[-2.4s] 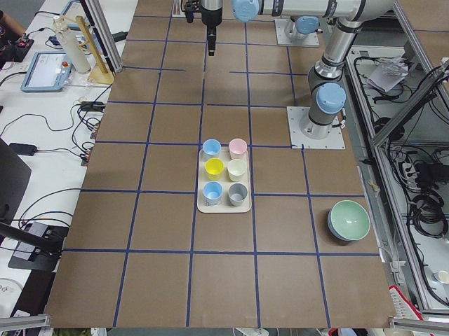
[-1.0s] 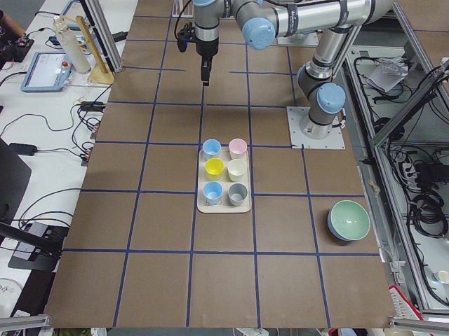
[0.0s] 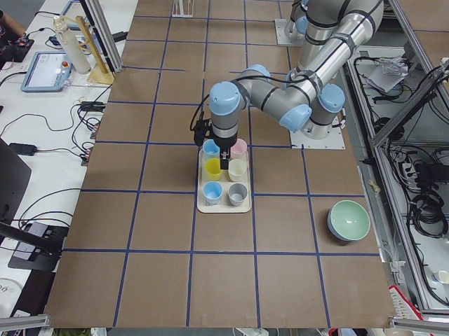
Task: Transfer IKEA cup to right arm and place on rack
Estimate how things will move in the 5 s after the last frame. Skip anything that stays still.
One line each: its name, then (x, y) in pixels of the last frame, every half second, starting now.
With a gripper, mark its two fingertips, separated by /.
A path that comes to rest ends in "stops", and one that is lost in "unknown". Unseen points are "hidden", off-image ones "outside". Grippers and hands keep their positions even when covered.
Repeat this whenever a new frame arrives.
grey cup: (238, 194) (238, 194) (238, 194) (238, 194) (238, 194) (238, 194) hidden hidden hidden hidden (203, 11)
robot's left gripper: (225, 167)/(227, 146) (228, 199)/(231, 178) (232, 209)/(235, 188) (235, 213)/(237, 192) (236, 214)/(238, 196) (237, 205)/(237, 204) (237, 201)/(237, 201) (235, 181)/(235, 180) (222, 125)/(222, 124) (214, 69)/(214, 68) (204, 23)/(204, 22)

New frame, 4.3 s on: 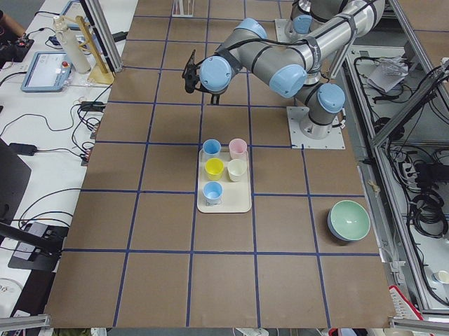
robot's left gripper: (217, 86)/(217, 85) (206, 37)/(206, 36) (204, 4)/(204, 3) outside outside outside outside outside outside outside outside

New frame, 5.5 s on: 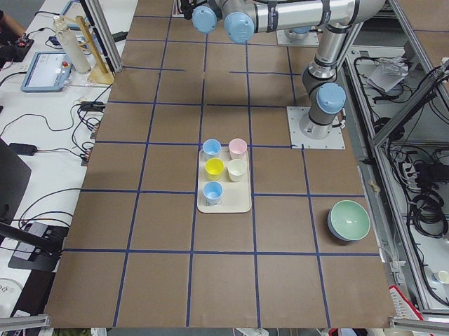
robot's left gripper: (211, 1)/outside (212, 19)/outside (212, 44)/(209, 27) (205, 54)/(204, 41) (199, 55)/(198, 40) (210, 56)/(210, 42) stops

